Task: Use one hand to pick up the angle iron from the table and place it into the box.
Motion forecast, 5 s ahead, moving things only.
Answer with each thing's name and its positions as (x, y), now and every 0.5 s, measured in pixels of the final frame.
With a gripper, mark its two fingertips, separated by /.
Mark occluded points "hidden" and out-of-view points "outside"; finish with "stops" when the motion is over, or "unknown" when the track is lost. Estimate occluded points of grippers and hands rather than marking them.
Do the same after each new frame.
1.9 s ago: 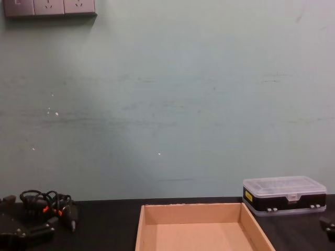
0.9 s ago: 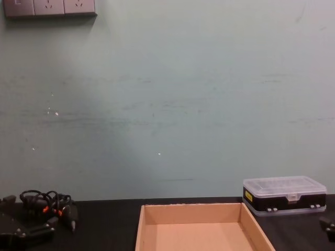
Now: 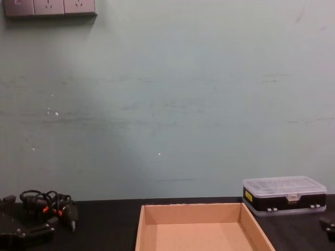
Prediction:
robot's right gripper: (324, 224)/outside (326, 216)/outside (319, 205)/outside (321, 244)/(331, 209) outside outside outside outside outside outside outside

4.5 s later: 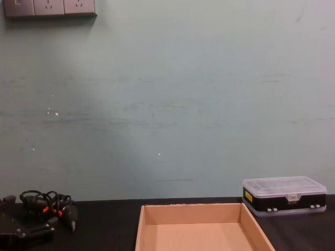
silver angle iron: hidden hidden hidden (265, 237) (251, 234) (239, 233) (240, 247) stops
robot's right gripper: outside outside outside (261, 205)/(262, 202) (251, 210)/(252, 208) (244, 219)/(245, 217) (238, 228)/(243, 221) (234, 224)/(250, 205) (247, 217)/(268, 188) outside/(293, 212) outside

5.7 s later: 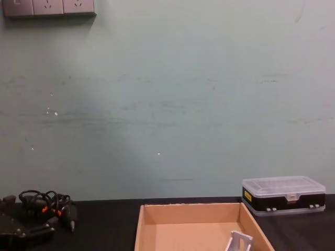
silver angle iron: hidden hidden hidden hidden hidden (261, 250) (221, 218) (209, 227) (202, 232) hidden hidden
robot's right gripper: outside outside outside outside outside outside/(255, 238) (202, 210)/(213, 197) (184, 215)/(196, 204) (182, 229)/(194, 217) (185, 239)/(196, 227) (183, 243)/(203, 222)

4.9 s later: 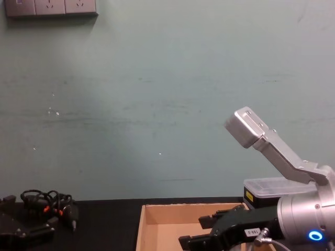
robot's right gripper: (183, 243)/(201, 225) (188, 226)/(214, 202) (203, 221)/(230, 195) (211, 249)/(237, 215) outside outside outside outside outside outside outside

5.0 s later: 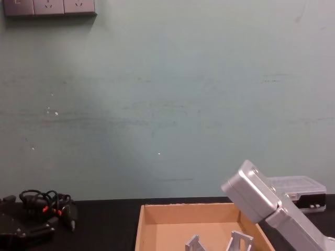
silver angle iron: hidden hidden (197, 217) (207, 206) (215, 199) (218, 208) (217, 217) (215, 223) (216, 235) (218, 241) (218, 241)
robot's right gripper: outside outside (192, 222)/(205, 207) (207, 193)/(220, 182) (211, 201)/(224, 191) (212, 209)/(225, 200) (210, 219)/(222, 210) (209, 226)/(220, 216) (206, 231)/(221, 218) (201, 220)/(227, 199) (210, 204)/(237, 180)

